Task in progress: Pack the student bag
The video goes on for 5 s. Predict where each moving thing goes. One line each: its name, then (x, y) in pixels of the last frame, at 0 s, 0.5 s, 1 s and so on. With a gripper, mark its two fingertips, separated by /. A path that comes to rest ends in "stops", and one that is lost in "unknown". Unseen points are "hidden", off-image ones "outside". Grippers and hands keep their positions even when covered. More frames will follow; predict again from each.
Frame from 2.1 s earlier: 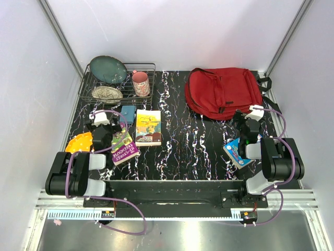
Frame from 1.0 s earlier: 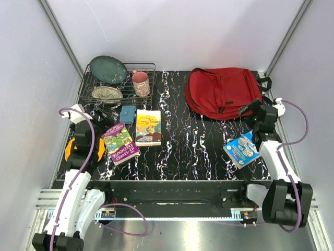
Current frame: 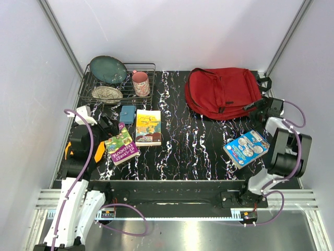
red backpack: (223, 93) (223, 93) (223, 92) (218, 105) (210, 113) (204, 119) (202, 122) stops
left gripper: (105, 116)/(119, 129) (104, 115)/(118, 130) (104, 114)/(118, 129) (109, 115)/(123, 127) (128, 116)/(138, 132) (150, 118)/(155, 137) (178, 121)/(187, 137) (191, 124)/(200, 140) (198, 128)/(205, 141) (200, 132)/(205, 141) (201, 136)/(205, 140)
right gripper: (244, 108)/(251, 118) (241, 107)/(247, 117) (243, 106)/(246, 111) (238, 106)/(241, 109) (232, 118)/(234, 121) (227, 127)/(229, 130) (225, 133)/(227, 135) (225, 134)/(227, 136) (225, 135)/(228, 140) (225, 137)/(230, 145) (225, 138)/(232, 150)

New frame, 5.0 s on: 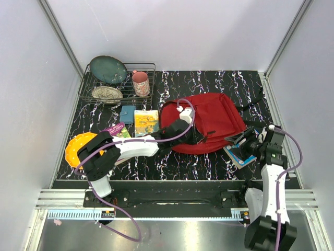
red backpack: (201, 123) (201, 123) (201, 123) (204, 118) (206, 114) (205, 112) stops
left gripper: (201, 136)/(205, 140) (204, 136)/(206, 139) (206, 136)/(208, 139) (202, 136)/(203, 138) (197, 136)/(199, 138) (194, 137)/(195, 139) (194, 138)/(195, 140) (197, 138)/(198, 140) (194, 136)/(195, 138) (187, 134)/(189, 136) (183, 135)/(185, 138)
right gripper: (225, 139)/(232, 151) (220, 143)/(227, 155) (212, 138)/(218, 151) (218, 130)/(222, 138) (223, 121)/(226, 126) (227, 113)/(231, 119) (218, 118)/(225, 129) (204, 134)/(210, 142) (207, 130)/(211, 134) (212, 125)/(216, 131) (214, 127)/(220, 138)

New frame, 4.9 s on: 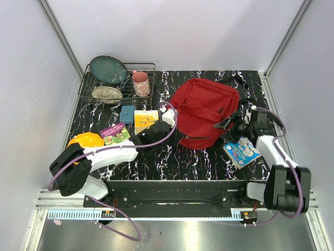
red backpack: (204, 112) (202, 113) (202, 114) (202, 116) (201, 118) (202, 118) (202, 119) (202, 119) (204, 117) (210, 120) (210, 122)
left gripper: (183, 135)/(184, 138) (188, 136)/(189, 139) (192, 140)/(194, 143) (176, 133)/(177, 136) (167, 132)/(168, 135) (177, 137)/(178, 140) (184, 141)/(186, 144) (182, 139)/(183, 141) (173, 124)/(174, 127) stops
right gripper: (214, 126)/(221, 136) (211, 134)/(214, 146) (200, 140)/(203, 142) (208, 136)/(210, 138) (213, 136)/(216, 141) (209, 136)/(214, 151) (200, 139)/(204, 154) (202, 142)/(205, 145) (207, 134)/(210, 137) (207, 139)/(210, 141) (206, 142)/(208, 145)

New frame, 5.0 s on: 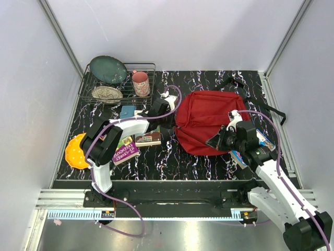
red backpack: (210, 122) (209, 122) (204, 118) (204, 120) (204, 122) (201, 119) (197, 111) stops
left gripper: (175, 124)/(176, 127) (175, 119)/(176, 124) (167, 85)/(174, 100) (157, 105)/(166, 121) (156, 115)/(164, 132) (159, 117)/(165, 135) (159, 117)/(163, 135) (185, 110)/(188, 128) (221, 104)/(223, 123) (235, 117)/(228, 133) (239, 127)/(239, 144)
right gripper: (206, 142)/(208, 145) (203, 144)/(206, 146) (192, 137)/(195, 139) (192, 138)/(201, 141) (205, 136)/(217, 143) (214, 130)/(224, 138) (207, 125)/(218, 130) (227, 125)/(237, 133) (249, 134)/(255, 145) (254, 141)/(259, 151) (252, 142)/(258, 153)

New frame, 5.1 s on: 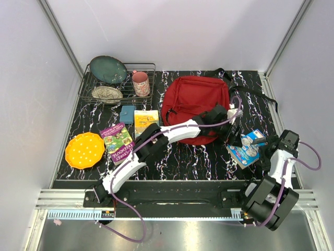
blue paperback book: (250, 149) (249, 148) (246, 144) (246, 140) (249, 132) (228, 117) (206, 117) (197, 122) (196, 124) (195, 125) (182, 119)
left gripper: (240, 128)/(240, 146) (237, 131)/(240, 149) (234, 129)/(237, 147) (234, 127)/(235, 146) (233, 118)/(236, 138) (194, 102)/(206, 121) (173, 100)/(190, 116) (172, 99)/(191, 113) (174, 103)/(190, 113) (188, 114)/(192, 118) (178, 112)/(179, 114)
right gripper: (251, 142)/(258, 153) (249, 142)/(257, 152) (249, 141)/(255, 148) (248, 142)/(253, 145) (251, 134)/(255, 138) (232, 120)/(235, 123) (211, 120)/(213, 122) (203, 124)/(205, 126) (202, 126)/(204, 128) (200, 127)/(202, 129) (199, 130)/(203, 137)

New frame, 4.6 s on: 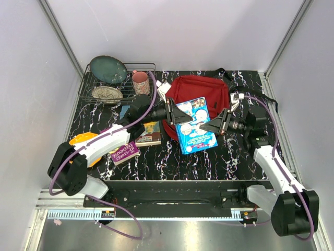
blue paperback book: (195, 125) (178, 117) (172, 113) (176, 113) (176, 115) (176, 115) (178, 113) (177, 112) (177, 112) (185, 116) (210, 122)
left gripper: (192, 118)/(193, 120) (173, 111)/(174, 113) (166, 106)/(167, 109) (170, 107)/(171, 109) (170, 109)/(171, 111) (171, 108)/(172, 110) (172, 107)/(172, 109) (171, 106)/(171, 108) (170, 106)/(171, 108) (174, 109)/(173, 113) (183, 115)/(178, 123)
right gripper: (200, 127)/(202, 129) (199, 132)/(203, 140) (191, 130)/(195, 142) (182, 122)/(186, 135) (184, 119)/(189, 135) (184, 121)/(188, 137) (183, 121)/(188, 136) (184, 120)/(189, 133) (185, 122)/(189, 131) (191, 124)/(195, 132) (213, 128)/(216, 136)

